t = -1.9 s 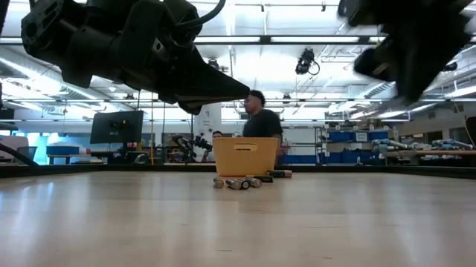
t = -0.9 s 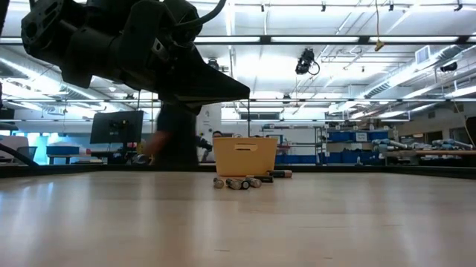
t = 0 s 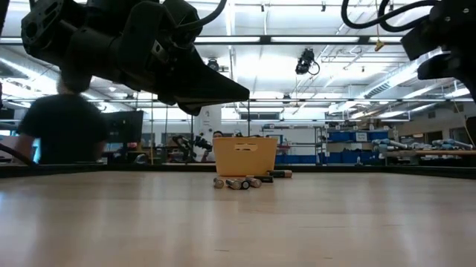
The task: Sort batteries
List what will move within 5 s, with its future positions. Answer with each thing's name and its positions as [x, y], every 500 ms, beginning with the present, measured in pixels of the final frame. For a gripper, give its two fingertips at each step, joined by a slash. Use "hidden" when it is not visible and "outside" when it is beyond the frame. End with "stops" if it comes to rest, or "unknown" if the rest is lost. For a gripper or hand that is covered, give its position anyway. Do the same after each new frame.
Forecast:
robot's left gripper: [248, 94]/[247, 94] [248, 94]/[247, 94] [246, 100]/[246, 99] [245, 103]/[245, 102] [220, 101]/[220, 101] [209, 121]/[209, 120] [210, 125]/[210, 125] [210, 125]/[210, 125] [210, 126]/[210, 126] [209, 129]/[209, 129] [208, 134]/[208, 134]

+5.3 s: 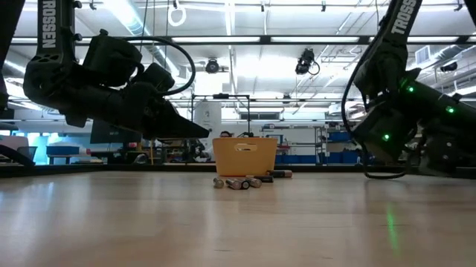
robot's left gripper: [208, 134]/[208, 134] [208, 136]/[208, 136] [208, 137]/[208, 137] [208, 137]/[208, 137] [208, 137]/[208, 137] [208, 137]/[208, 137] [208, 137]/[208, 137] [205, 145]/[205, 144] stops
robot's right gripper: outside outside outside outside outside outside outside [468, 163]/[474, 162] [438, 193]/[448, 192] [424, 182]/[426, 182] [404, 152]/[405, 153]

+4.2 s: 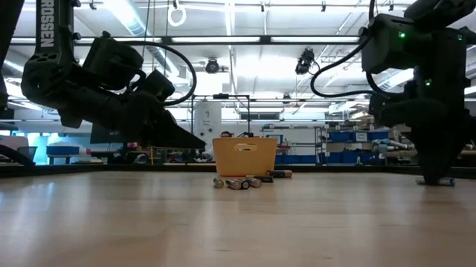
robot's left gripper: [204, 146]/[204, 146] [205, 144]/[205, 144] [205, 144]/[205, 144] [205, 144]/[205, 144] [205, 144]/[205, 144] [205, 144]/[205, 144] [205, 144]/[205, 144] [205, 144]/[205, 144] [205, 144]/[205, 144] [205, 144]/[205, 144] [212, 135]/[212, 135]
robot's right gripper: [431, 187]/[434, 187] [422, 180]/[423, 180] [405, 120]/[405, 121] outside outside outside outside outside outside outside outside

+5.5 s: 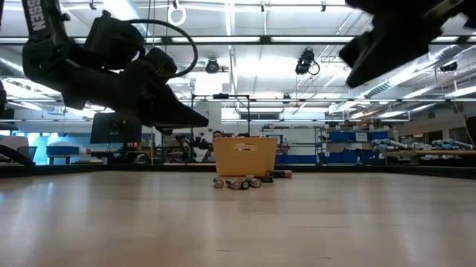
black and copper battery: [260, 179] [260, 179] [260, 179] [260, 179] [260, 179] [260, 179] [257, 179] [250, 179] [250, 180] [250, 180] [246, 180]
robot's left gripper: [208, 122]/[208, 122] [205, 126]/[205, 126] [205, 132]/[205, 132] [194, 133]/[194, 133] [181, 146]/[181, 146] [188, 134]/[188, 134] [190, 130]/[190, 130] [192, 126]/[192, 126] [192, 127]/[192, 127] [190, 131]/[190, 131] [188, 135]/[188, 135]
robot's right gripper: [354, 82]/[353, 82] [309, 117]/[309, 117] [272, 150]/[275, 151] [255, 158]/[261, 159] [256, 160]/[262, 160] [258, 165]/[263, 165] [265, 174]/[268, 173] [262, 170]/[264, 173] [260, 166]/[263, 168] [257, 167]/[261, 168] [257, 174]/[262, 175]

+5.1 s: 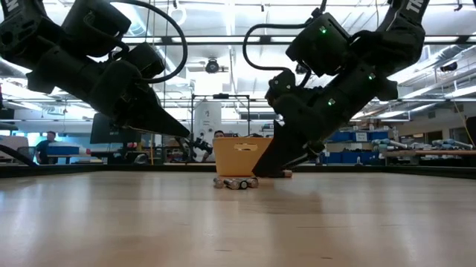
black and copper battery: [245, 180] [250, 180] [252, 180] [253, 180] [264, 180] [280, 181] [275, 182] [270, 182] [269, 182] [274, 182] [273, 177]
robot's right gripper: [255, 171]/[259, 173] [253, 169]/[262, 175] [257, 173]/[266, 177] [256, 171]/[266, 174] [244, 181]/[255, 183] [273, 158]/[269, 155] [294, 183]/[282, 180] [283, 178]/[279, 178] [276, 171]/[276, 174] [273, 176]/[275, 179] [287, 190]/[286, 189]

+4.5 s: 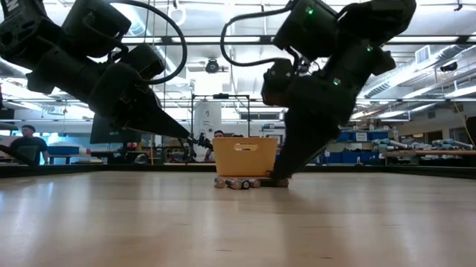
black and copper battery: [274, 182] [273, 177] [273, 171] [263, 159] [243, 136] [237, 127] [237, 124] [220, 94] [164, 70] hidden hidden
robot's left gripper: [188, 135]/[188, 135] [188, 135]/[188, 135] [194, 124]/[194, 124] [205, 112]/[205, 109] [229, 130]/[231, 125] [234, 128]/[235, 125] [236, 124]/[236, 123] [220, 92]/[219, 91] [128, 63]/[124, 60] outside outside
robot's right gripper: [273, 176]/[275, 179] [287, 190]/[286, 189] [289, 187]/[288, 186] [276, 162]/[276, 162] [250, 133]/[249, 133] [246, 128]/[246, 128] [246, 127]/[246, 128] [262, 90]/[261, 93] [285, 114]/[284, 115] [289, 122]/[286, 121] [287, 121]/[285, 121]

